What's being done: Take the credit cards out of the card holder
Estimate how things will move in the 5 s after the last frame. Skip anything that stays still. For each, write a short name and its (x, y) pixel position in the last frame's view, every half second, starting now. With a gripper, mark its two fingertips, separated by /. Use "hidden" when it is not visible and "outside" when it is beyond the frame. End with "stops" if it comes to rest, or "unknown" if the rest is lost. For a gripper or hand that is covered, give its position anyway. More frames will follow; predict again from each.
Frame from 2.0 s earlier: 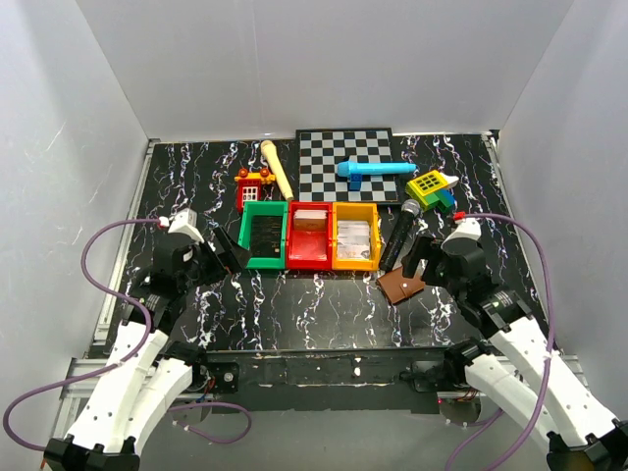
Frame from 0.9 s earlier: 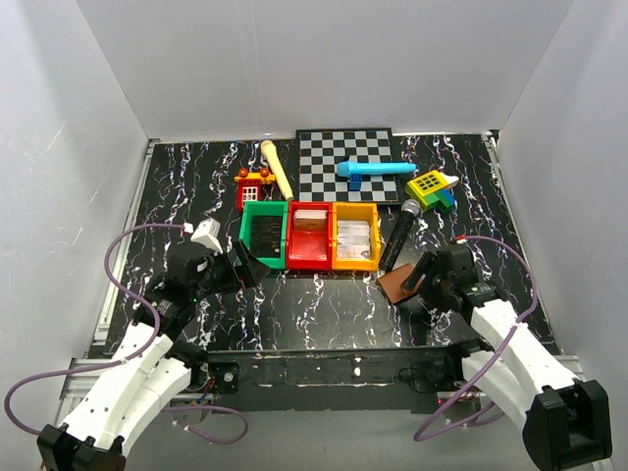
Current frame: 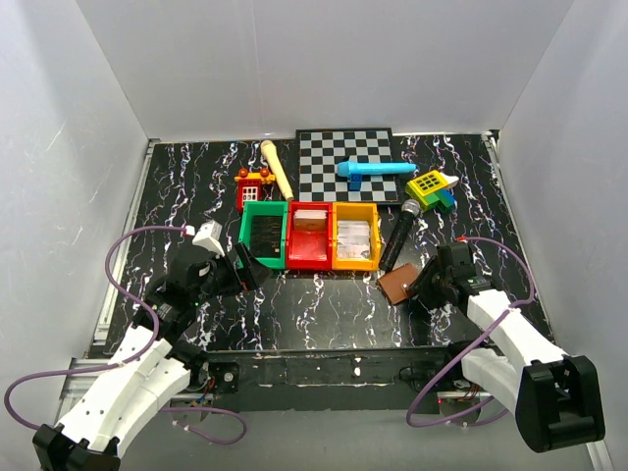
brown leather card holder: (400, 285) (400, 285) (400, 285) (400, 285) (400, 285) (400, 285) (387, 294) (372, 310) (371, 312) (371, 312) (357, 308)
robot's left gripper: (243, 276)/(271, 270) (243, 277)/(272, 270) (245, 278)/(273, 272) (245, 278)/(274, 272) (246, 279)/(274, 272) (246, 279)/(275, 273) (248, 280)/(276, 274) (249, 282)/(277, 277) (258, 285)/(285, 281) (276, 296)/(302, 296) (278, 300)/(303, 300)
robot's right gripper: (409, 288)/(418, 295) (412, 294)/(412, 294) (410, 284)/(427, 298) (415, 276)/(430, 290) (421, 264)/(428, 270) (417, 268)/(422, 271) (397, 273)/(402, 276) (378, 289)/(384, 291) (382, 285)/(401, 290) (376, 315)/(392, 319) (358, 312)/(368, 314)

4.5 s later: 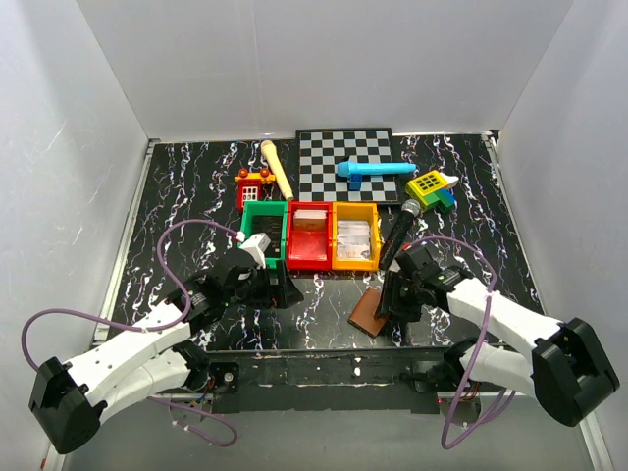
brown leather card holder: (371, 312) (357, 308) (343, 304) (341, 303) (341, 303) (339, 304) (333, 312) (330, 314) (329, 313) stops
robot's left gripper: (277, 296)/(302, 296) (278, 301)/(303, 300) (281, 302)/(306, 302) (303, 300)/(328, 303) (314, 299)/(337, 303) (315, 310)/(327, 312) (309, 323)/(319, 325) (294, 314)/(317, 319) (305, 312)/(317, 315) (305, 316)/(317, 318) (306, 317)/(315, 319)
robot's right gripper: (376, 315)/(392, 319) (357, 312)/(367, 313) (346, 309)/(361, 309) (349, 308)/(366, 309) (350, 308)/(366, 309) (348, 307)/(361, 307) (342, 305)/(356, 303) (343, 297)/(362, 294) (342, 309)/(357, 311) (335, 307)/(348, 309) (331, 302)/(343, 303)

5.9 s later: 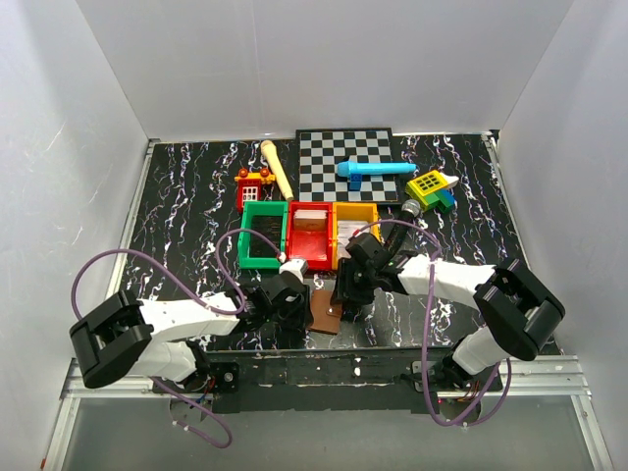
robot's left gripper: (303, 317)/(312, 319) (308, 317)/(315, 318) (308, 317)/(315, 318) (301, 318)/(315, 320) (287, 306)/(305, 307) (279, 301)/(303, 300) (273, 289)/(302, 286) (282, 289)/(309, 289) (291, 286)/(313, 290) (297, 285)/(313, 295) (297, 291)/(311, 302)
robot's right gripper: (332, 301)/(345, 303) (333, 302)/(341, 303) (337, 301)/(339, 302) (335, 304)/(335, 304) (337, 305)/(337, 305) (338, 306)/(338, 306) (341, 307)/(341, 307) (339, 307)/(339, 307) (337, 300)/(337, 300) (334, 303)/(334, 303) (328, 298)/(328, 298)

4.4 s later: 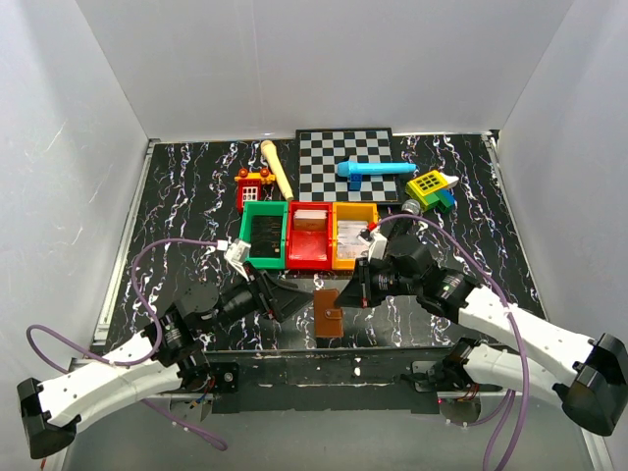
brown leather card holder: (328, 313) (318, 310) (314, 310) (311, 309) (311, 309) (313, 310) (316, 310) (318, 313) (317, 313) (311, 302) (306, 290)
robot's left gripper: (297, 285)/(314, 294) (297, 291)/(312, 302) (297, 291)/(309, 304) (291, 289)/(304, 304) (297, 288)/(311, 305) (299, 285)/(311, 304) (303, 285)/(313, 306) (308, 290)/(313, 304) (314, 295)/(316, 302) (315, 299)/(316, 301) (314, 277)/(317, 279)
robot's right gripper: (335, 302)/(335, 302) (328, 299)/(328, 299) (325, 299)/(325, 299) (321, 298)/(321, 298) (323, 298)/(323, 298) (323, 299)/(323, 299) (327, 298)/(327, 298) (330, 301)/(330, 301) (330, 299)/(330, 299) (335, 304)/(338, 296) (355, 289)/(369, 279)

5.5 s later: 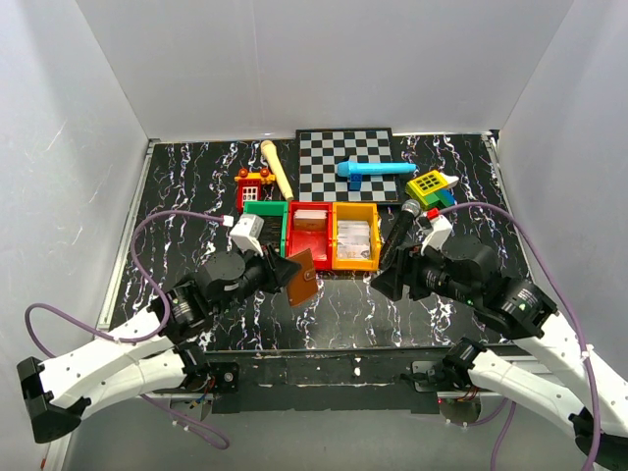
robot's left gripper: (296, 263)/(300, 264) (289, 260)/(293, 260) (284, 262)/(288, 263) (280, 259)/(284, 259) (287, 261)/(291, 260) (294, 261)/(298, 261) (294, 261)/(298, 261) stops
robot's right gripper: (372, 282)/(392, 277) (382, 280)/(406, 276) (380, 279)/(403, 278) (375, 264)/(398, 263) (339, 259)/(359, 255) (304, 271)/(322, 265) (300, 273)/(317, 267) (302, 274)/(316, 268) (306, 272)/(310, 271) stops

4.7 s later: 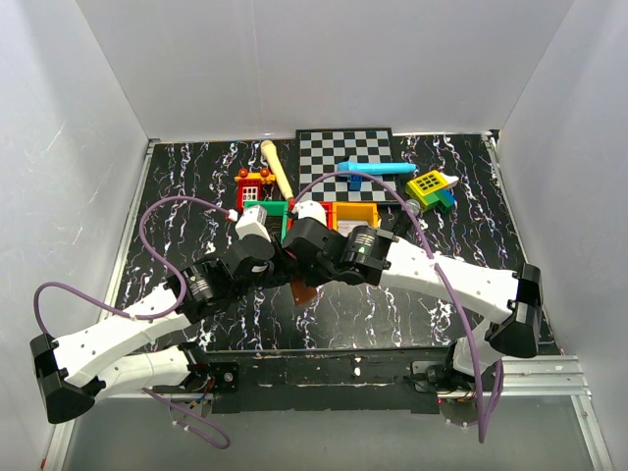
brown leather card holder: (302, 278) (304, 279) (305, 279) (305, 279) (303, 278) (300, 276) (301, 276) (301, 276) (306, 279) (314, 285) (322, 290)
robot's left gripper: (297, 265)/(300, 264) (298, 265)/(302, 264) (297, 264)/(301, 263) (297, 264)/(301, 263) (295, 263)/(299, 262) (293, 262)/(297, 260) (285, 272)/(288, 273) (296, 263)/(299, 264) (300, 262)/(304, 263) (302, 265)/(305, 267) (321, 275)/(321, 278)
robot's right gripper: (307, 274)/(307, 274) (310, 275)/(310, 275) (312, 274)/(312, 274) (313, 274)/(313, 274) (316, 273)/(316, 273) (328, 273)/(335, 271) (332, 277)/(347, 271) (320, 275)/(334, 265) (313, 275)/(322, 269) (330, 269)/(332, 268) (340, 266)/(345, 263)

